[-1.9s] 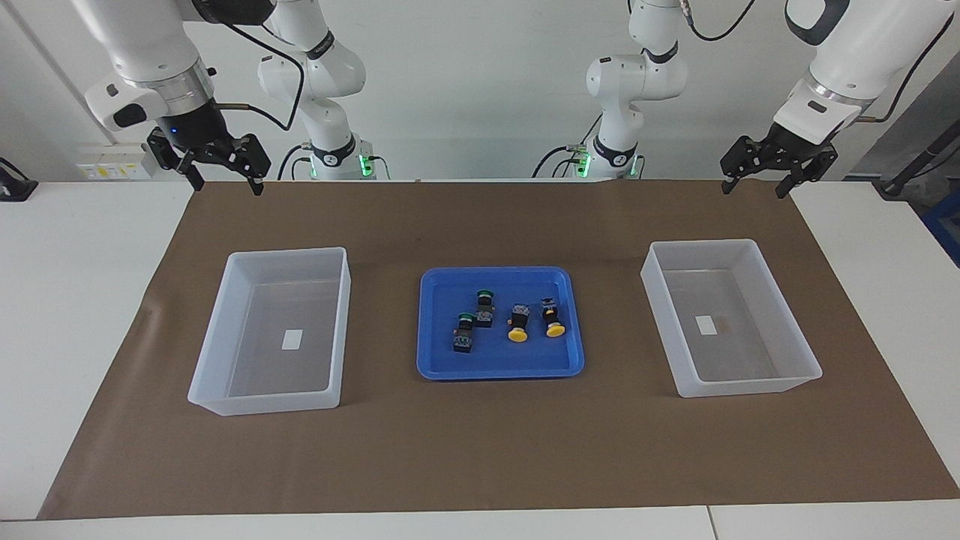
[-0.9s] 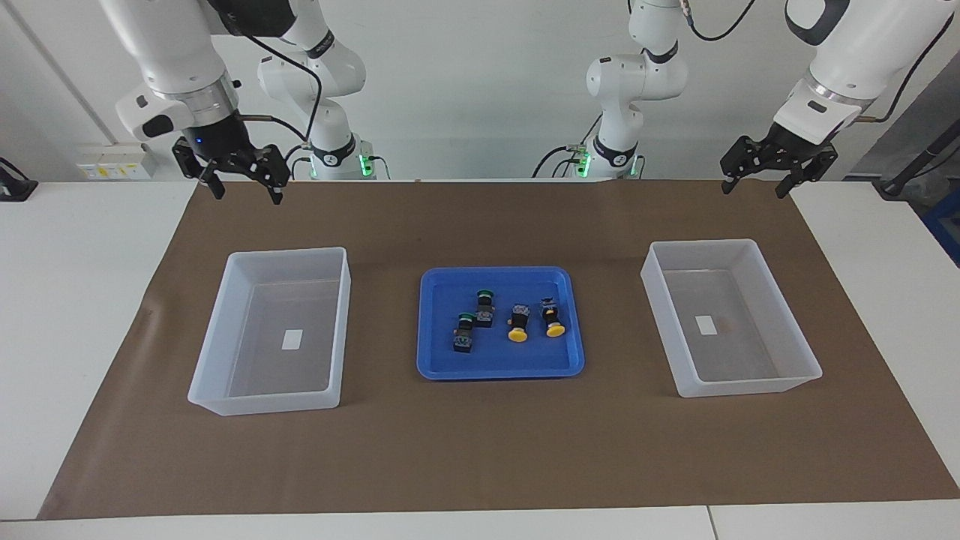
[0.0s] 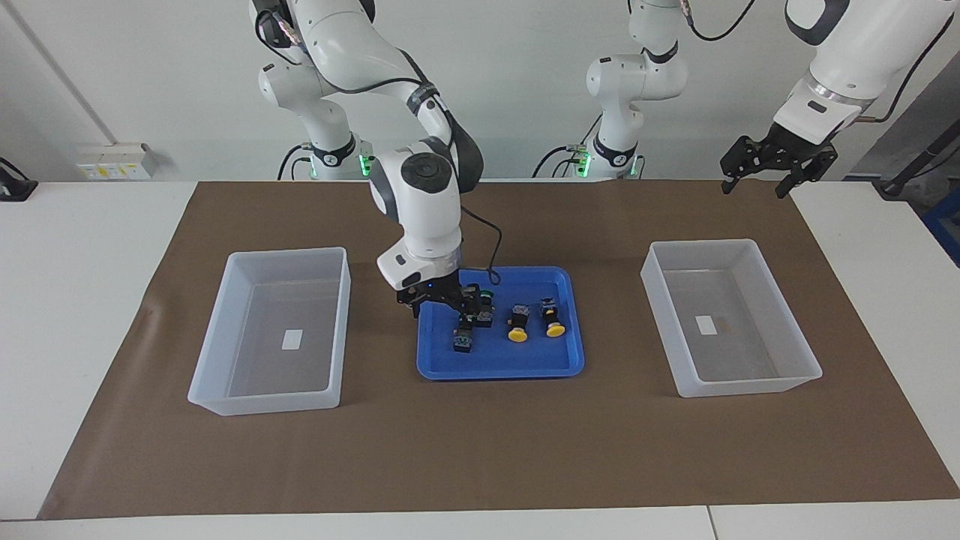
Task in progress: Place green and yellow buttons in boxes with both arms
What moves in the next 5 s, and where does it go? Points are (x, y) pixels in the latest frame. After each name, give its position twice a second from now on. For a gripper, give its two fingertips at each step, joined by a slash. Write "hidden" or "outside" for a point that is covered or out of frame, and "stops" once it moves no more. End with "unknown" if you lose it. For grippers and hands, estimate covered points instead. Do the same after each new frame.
green push button: (463, 332) (463, 332) (463, 332) (462, 330) (424, 317) (299, 317) (272, 335) (277, 345) stops
robot's left gripper: (729, 190)/(779, 193) (729, 190)/(779, 193) (729, 190)/(779, 193) (729, 190)/(779, 193) (729, 190)/(779, 193) (729, 190)/(779, 193) (729, 190)/(779, 193) (729, 190)/(779, 193) (729, 190)/(779, 193) (674, 207)/(725, 211) (583, 249)/(628, 251)
robot's right gripper: (419, 315)/(462, 323) (445, 326)/(486, 332) (443, 331)/(483, 338) (454, 335)/(472, 338) (420, 317)/(440, 322) (282, 316)/(304, 319) (257, 338)/(277, 339) (262, 344)/(285, 344) (256, 340)/(300, 339) (317, 314)/(364, 314) (433, 305)/(476, 305)

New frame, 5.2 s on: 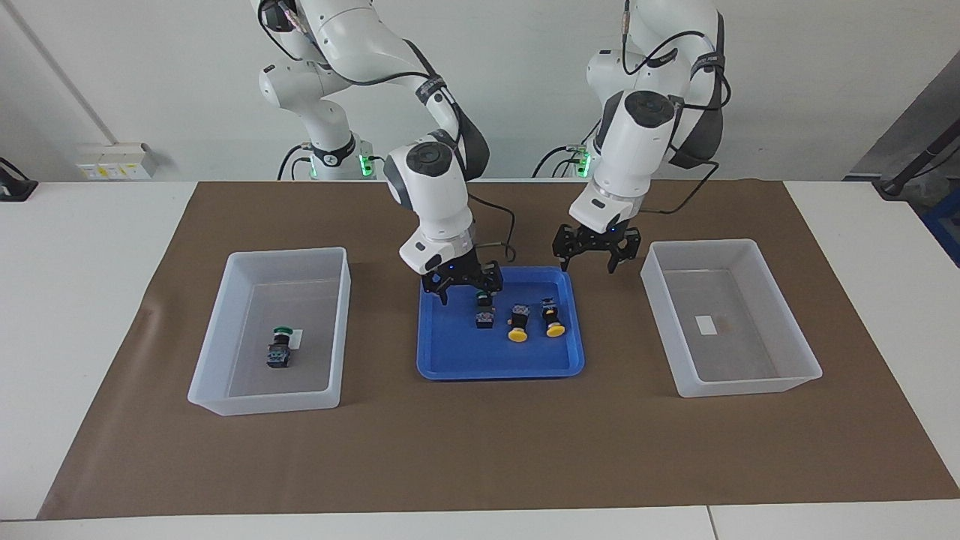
green push button: (485, 309) (484, 309) (478, 310) (373, 307) (323, 313) (309, 320) stops
yellow push button: (552, 318) (552, 318) (552, 318) (566, 322) (640, 328) (737, 333) (741, 351) (738, 359) stops
robot's left gripper: (567, 268)/(610, 269) (555, 292)/(596, 291) (539, 307)/(567, 304) (551, 311)/(564, 310) (647, 321)/(661, 318) (743, 321)/(759, 320) (731, 337)/(746, 337) (729, 327)/(775, 328) (625, 313)/(671, 319) (527, 306)/(568, 313) (512, 319)/(537, 323)
robot's right gripper: (446, 303)/(488, 303) (464, 311)/(503, 308) (471, 312)/(488, 312) (377, 301)/(397, 302) (288, 309)/(308, 309) (286, 309)/(310, 309) (255, 308)/(301, 308) (193, 243)/(248, 247) (170, 186)/(227, 191) (185, 191)/(240, 196) (186, 185)/(242, 190)

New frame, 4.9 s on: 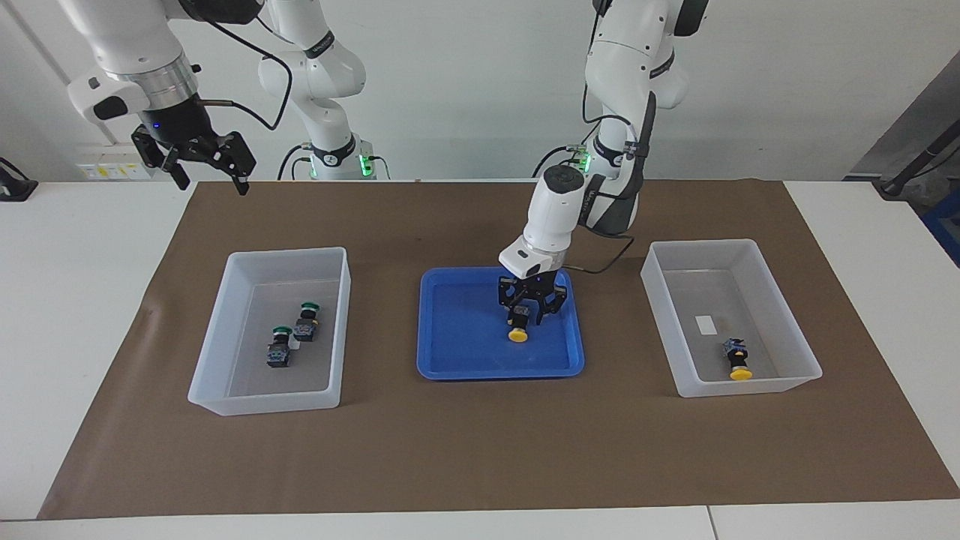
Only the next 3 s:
yellow push button: (518, 322) (580, 328) (694, 327) (719, 327) (704, 352) stops
robot's left gripper: (509, 318)/(538, 322) (553, 314)/(571, 316) (678, 319)/(696, 317) (711, 319)/(730, 318) (695, 346)/(715, 345) (704, 313)/(749, 311) (726, 244)/(775, 242)

